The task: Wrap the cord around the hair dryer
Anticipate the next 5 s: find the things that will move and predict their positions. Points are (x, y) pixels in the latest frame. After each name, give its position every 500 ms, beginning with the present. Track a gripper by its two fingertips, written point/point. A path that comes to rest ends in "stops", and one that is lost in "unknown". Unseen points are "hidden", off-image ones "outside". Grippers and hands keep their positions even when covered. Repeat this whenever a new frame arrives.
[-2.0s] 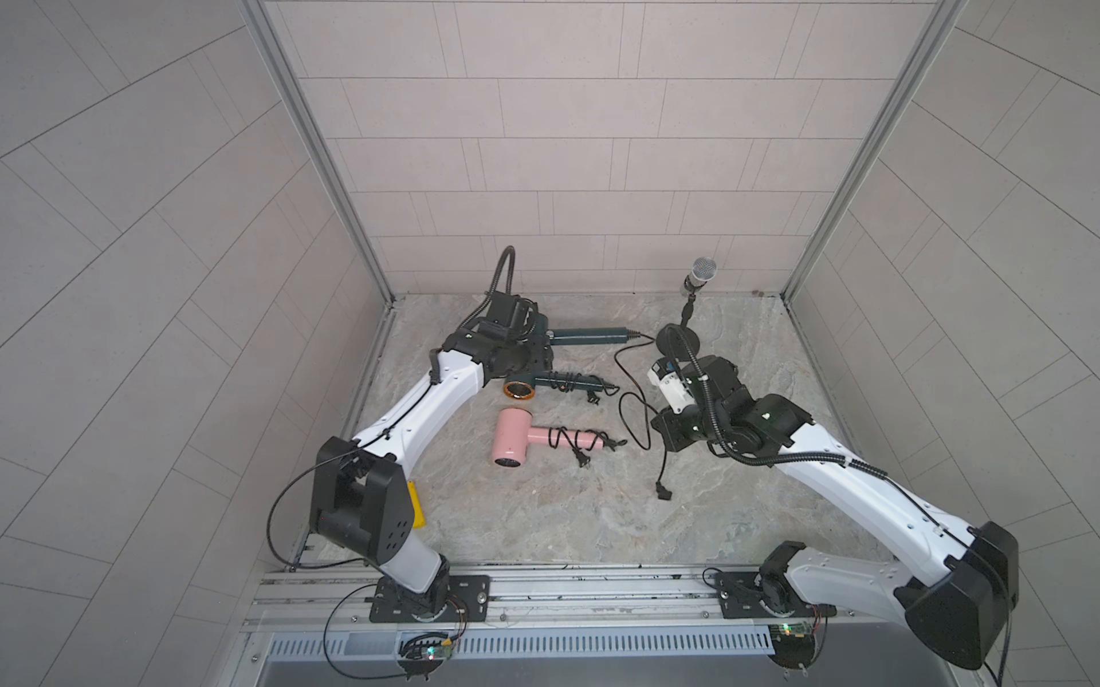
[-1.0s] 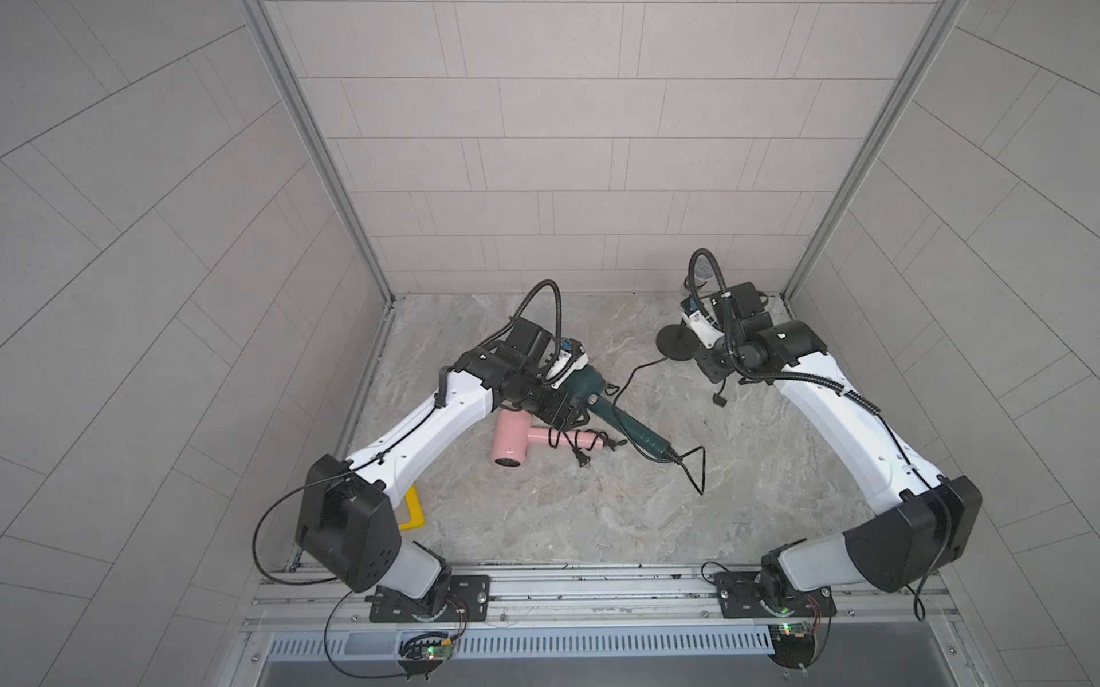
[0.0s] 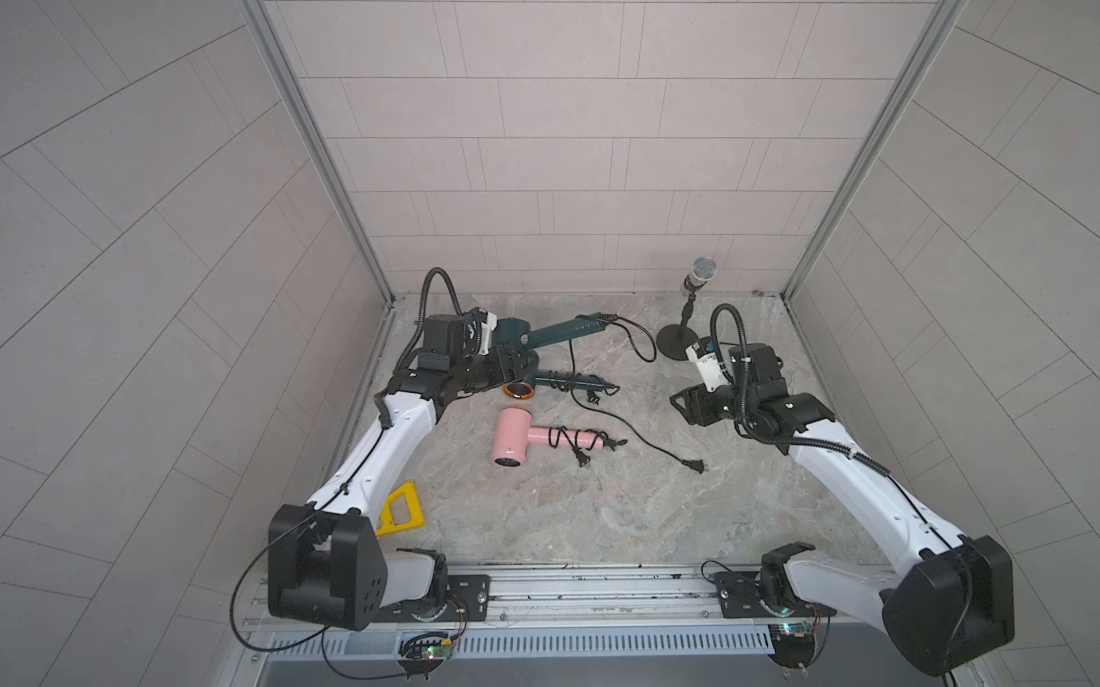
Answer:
dark green hair dryer: (538, 337) (569, 325) (596, 321) (602, 319) (583, 304) (533, 283) (526, 298) (521, 313) (487, 314) (468, 308) (485, 293)
black power cord with plug: (619, 381) (629, 364) (641, 366) (647, 369) (635, 369) (626, 362) (626, 372) (620, 359) (643, 340) (651, 369) (639, 423)
left gripper: (524, 362)/(517, 340) (553, 356)/(547, 331) (579, 352)/(571, 326) (583, 350)/(578, 324) (565, 333)/(556, 307) (517, 308)/(505, 281) (509, 315)/(497, 289) (506, 327)/(495, 301) (474, 329)/(463, 303) (454, 325)/(442, 298) (467, 315)/(455, 287)
right gripper: (670, 398)/(679, 410) (626, 380)/(646, 410) (603, 365)/(623, 399) (586, 357)/(603, 386) (592, 370)/(599, 383) (617, 398)/(622, 404) (626, 411)/(631, 416) (644, 393)/(649, 398) (702, 368)/(707, 373) (723, 374)/(732, 385) (678, 407)/(695, 428)

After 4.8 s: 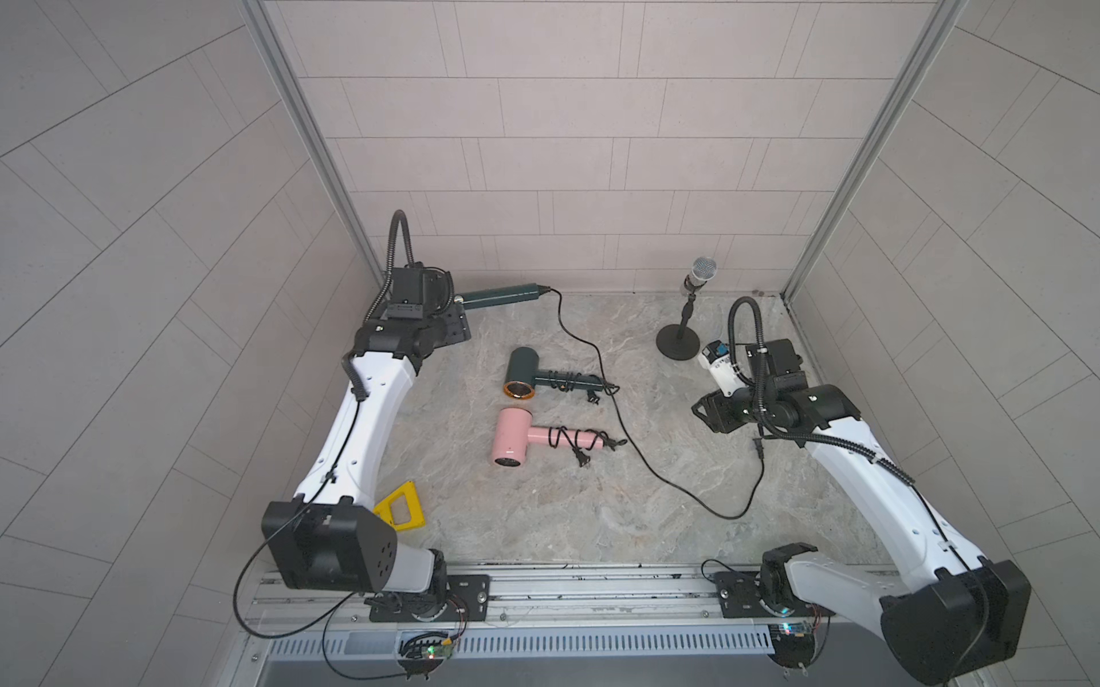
dark green hair dryer: (476, 301) (499, 281) (513, 276) (515, 290) (518, 305) (537, 331) (572, 357) (563, 327) (561, 346) (559, 365) (567, 357)
black power cord with plug: (636, 431) (645, 412) (650, 406) (652, 421) (654, 436) (663, 435) (679, 413) (673, 412) (676, 418) stops
left gripper: (459, 319)/(447, 292) (480, 309)/(467, 280) (494, 307)/(481, 278) (496, 318)/(483, 290) (499, 330)/(486, 302) (515, 350)/(508, 322) (548, 372)/(548, 344) (557, 356)/(548, 333) (547, 365)/(545, 339) (536, 374)/(542, 346) (547, 373)/(547, 346)
right gripper: (693, 407)/(708, 426) (656, 408)/(676, 430) (633, 412)/(654, 435) (629, 422)/(646, 439) (625, 431)/(639, 444) (638, 414)/(647, 423) (667, 369)/(672, 374) (661, 370)/(666, 375) (655, 380)/(660, 385) (649, 390)/(654, 395) (644, 381)/(649, 386)

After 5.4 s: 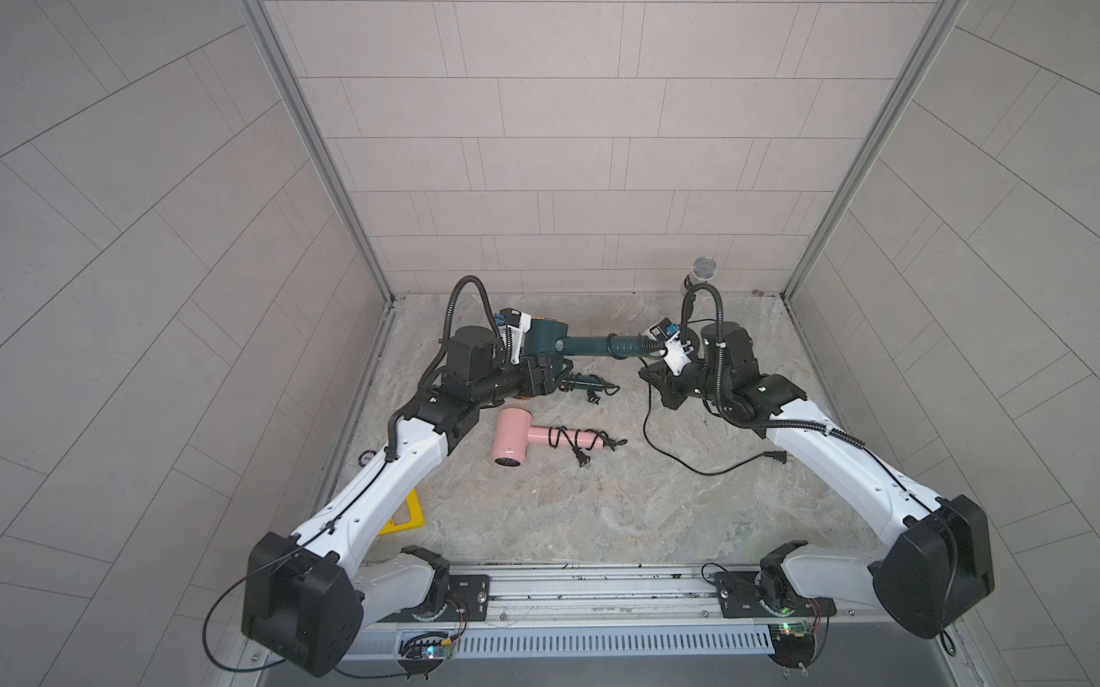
dark green hair dryer: (576, 345) (553, 340) (559, 355) (578, 383) (589, 407) (592, 409) (591, 413) (580, 388) (577, 357) (576, 326) (595, 333)
black power cord with plug: (674, 426) (656, 422) (668, 433) (682, 440) (686, 448) (686, 450) (683, 447) (674, 434) (663, 409) (651, 381) (651, 390)
left gripper: (560, 369)/(553, 345) (537, 363)/(528, 338) (536, 367)/(531, 340) (551, 386)/(556, 356) (558, 406)/(568, 373) (561, 407)/(571, 374) (560, 411)/(572, 379) (548, 400)/(556, 369) (548, 378)/(549, 348) (552, 356)/(545, 325) (574, 361)/(567, 331)
right gripper: (639, 371)/(644, 376) (621, 379)/(626, 384) (618, 382)/(623, 387) (626, 395)/(631, 401) (630, 407)/(636, 412) (623, 412)/(628, 417) (625, 403)/(630, 408) (619, 386)/(624, 392) (617, 389)/(622, 394) (617, 397)/(622, 402) (619, 380)/(624, 385)

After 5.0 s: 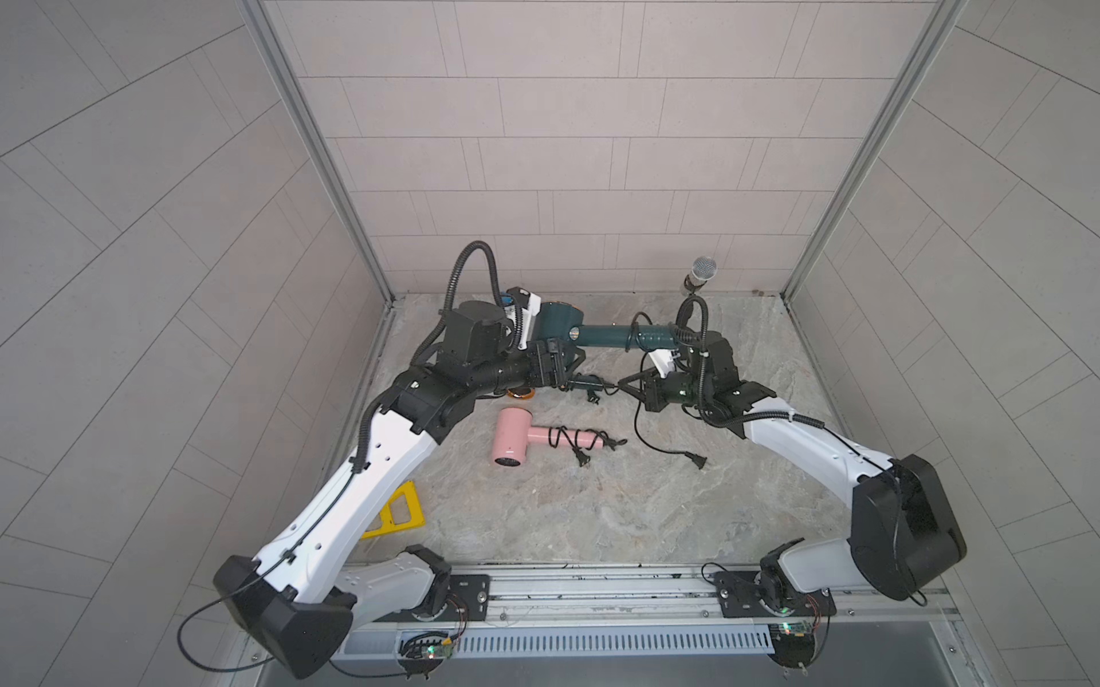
dark green hair dryer: (595, 333) (566, 321) (536, 340) (530, 356) (539, 359) (545, 365) (553, 372) (568, 383) (581, 387) (589, 369) (570, 361)
black power cord with plug: (651, 390) (629, 387) (615, 403) (609, 403) (603, 399) (599, 406) (603, 405) (622, 385) (629, 385) (639, 384) (620, 381)
left gripper: (574, 361)/(567, 331) (551, 352)/(539, 325) (520, 363)/(509, 336) (510, 370)/(504, 343) (517, 370)/(514, 343) (523, 375)/(521, 347) (529, 381)/(529, 352) (538, 390)/(544, 361) (550, 397)/(556, 369) (566, 392)/(563, 365) (550, 386)/(543, 360)
right gripper: (619, 380)/(624, 385) (613, 404)/(618, 409) (604, 422)/(609, 427) (597, 408)/(602, 413) (589, 396)/(594, 401) (581, 400)/(586, 405) (585, 395)/(590, 401) (616, 352)/(621, 358) (628, 342)/(633, 348) (629, 358)/(634, 363) (626, 387)/(631, 392)

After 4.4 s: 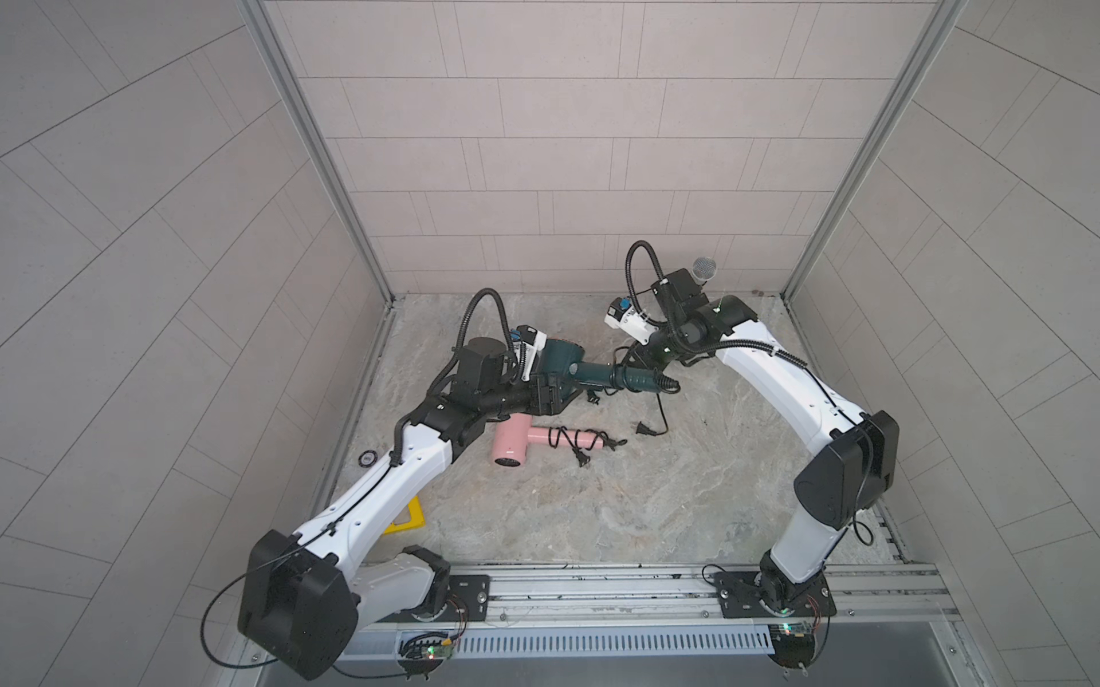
dark green hair dryer: (593, 371) (574, 363) (555, 355) (536, 347) (553, 362) (569, 377) (586, 392) (596, 371) (613, 386) (599, 369) (586, 347)
black power cord with plug: (643, 385) (624, 381) (605, 378) (586, 374) (603, 377) (620, 379) (638, 381) (641, 374) (644, 383) (636, 379) (624, 367)
left gripper: (569, 393)/(567, 366) (553, 388)/(547, 361) (537, 382)/(527, 356) (521, 376)/(507, 350) (533, 386)/(525, 359) (545, 396)/(544, 368) (557, 405)/(562, 376) (572, 391)/(571, 364) (586, 403)/(587, 375) (576, 390)/(573, 364) (567, 373)/(560, 349)
right gripper: (629, 352)/(634, 357) (626, 381)/(631, 386) (623, 410)/(628, 416) (621, 440)/(626, 445) (629, 410)/(634, 416) (636, 381)/(642, 386) (644, 352)/(650, 357) (638, 353)/(644, 358) (628, 354)/(634, 359) (623, 373)/(628, 378) (620, 390)/(629, 401)

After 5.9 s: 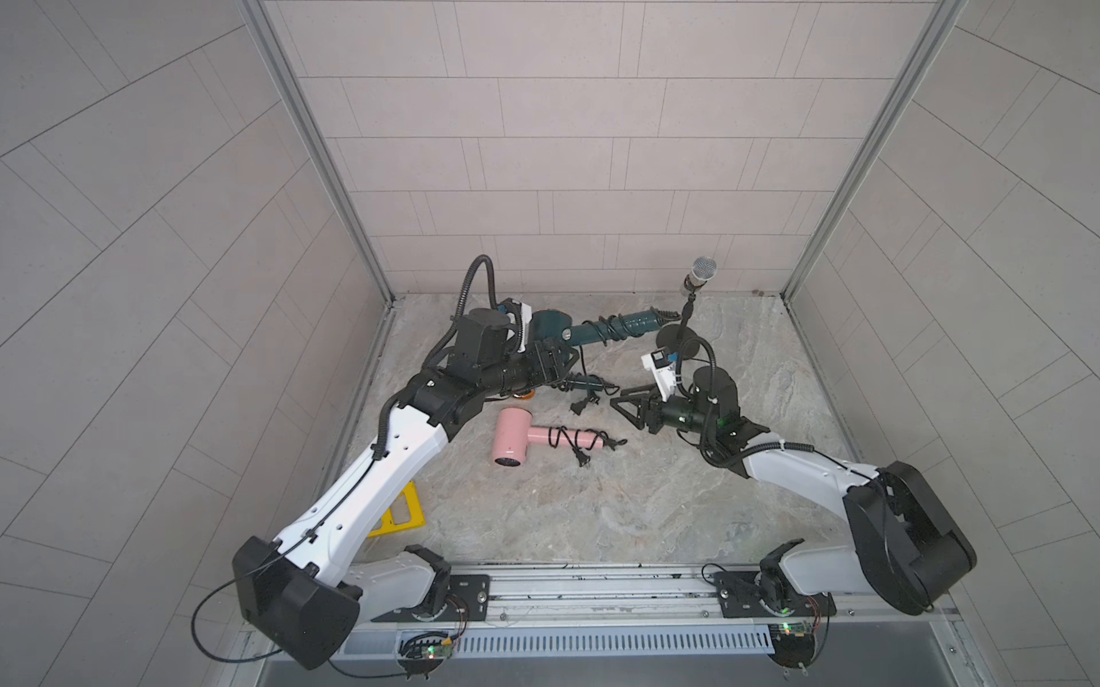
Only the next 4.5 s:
dark green hair dryer: (584, 331) (603, 342) (603, 343) (604, 341) (594, 343) (573, 349) (574, 356) (583, 382) (599, 389) (601, 348)
black power cord with plug: (605, 343) (624, 350) (624, 354) (624, 350) (616, 354) (597, 369) (599, 370) (610, 375) (621, 380) (630, 347)
left gripper: (567, 359)/(559, 333) (579, 369)/(572, 343) (579, 369)/(572, 343) (580, 367)/(573, 341) (571, 366)/(564, 340) (550, 367)/(544, 340) (549, 368)/(546, 340) (557, 387)/(563, 358) (572, 391)/(580, 362) (581, 368)/(577, 344)
right gripper: (612, 397)/(634, 424) (588, 393)/(615, 421) (588, 392)/(610, 414) (585, 394)/(596, 404) (590, 404)/(597, 411) (609, 432)/(615, 438) (630, 418)/(636, 423) (642, 359)/(647, 364) (638, 341)/(643, 346) (642, 355)/(647, 360)

